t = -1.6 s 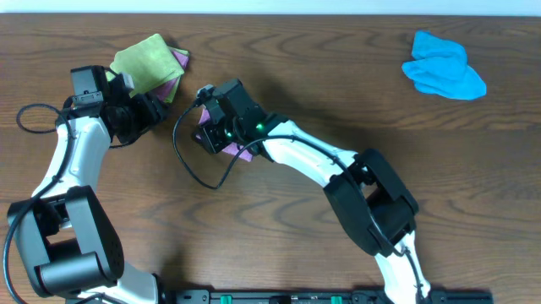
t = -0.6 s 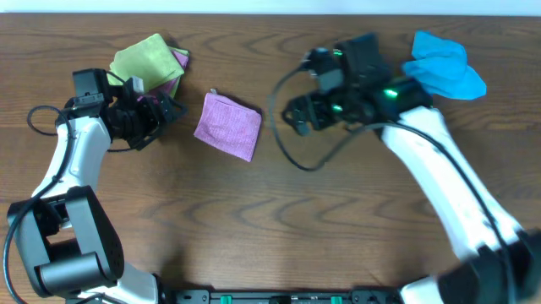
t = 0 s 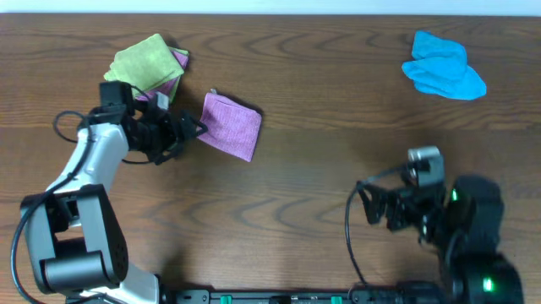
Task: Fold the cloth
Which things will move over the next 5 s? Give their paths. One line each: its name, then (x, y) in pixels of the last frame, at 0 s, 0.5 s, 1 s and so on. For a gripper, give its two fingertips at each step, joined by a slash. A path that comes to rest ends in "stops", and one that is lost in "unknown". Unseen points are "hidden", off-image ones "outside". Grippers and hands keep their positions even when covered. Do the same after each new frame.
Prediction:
purple cloth: (228, 126) (228, 126) (228, 126) (231, 126) (234, 124) (211, 86) (189, 49) (166, 22) (160, 33) (158, 43) (155, 48)
robot's left gripper: (184, 148)/(207, 129) (189, 150)/(211, 131) (191, 147)/(211, 127) (198, 145)/(220, 125) (210, 135)/(221, 125) (223, 102)/(224, 102) (198, 26)/(198, 25) (146, 8)/(146, 7) (151, 20)/(151, 19) (150, 43)/(151, 43) (141, 53)/(142, 52)
robot's right gripper: (358, 185)/(398, 176) (360, 196)/(399, 188) stops

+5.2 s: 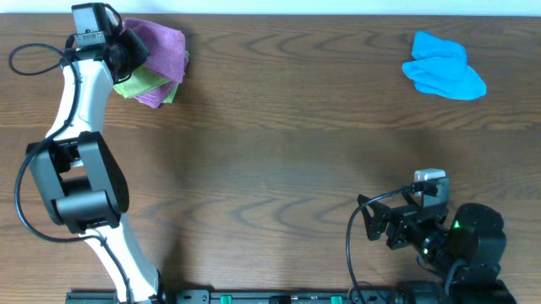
robot's left gripper: (137, 56)/(140, 53) (130, 63)/(141, 55) (118, 71)/(131, 61) (114, 76)/(135, 62) (107, 80)/(132, 66) (90, 70)/(117, 54) (118, 20)/(119, 20) (154, 35)/(154, 35) (158, 51)/(159, 51) (154, 52)/(158, 48) (125, 40)/(143, 30)

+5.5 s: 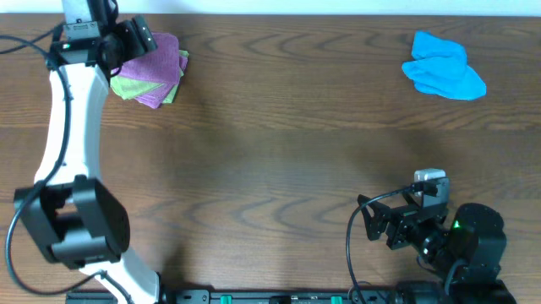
robot's left gripper: (108, 49)/(145, 32) (92, 70)/(134, 51) (86, 115)/(134, 99) (113, 194)/(157, 183) (133, 215)/(175, 208) (132, 222)/(174, 216) stops
robot's right gripper: (360, 197)/(399, 189) (360, 197)/(399, 189) (360, 197)/(399, 189) (359, 197)/(399, 189) (359, 197)/(399, 189) (360, 197)/(399, 189) (359, 197)/(399, 189) (359, 197)/(399, 189) (371, 199)/(414, 195) (368, 212)/(410, 207) (369, 213)/(411, 210)

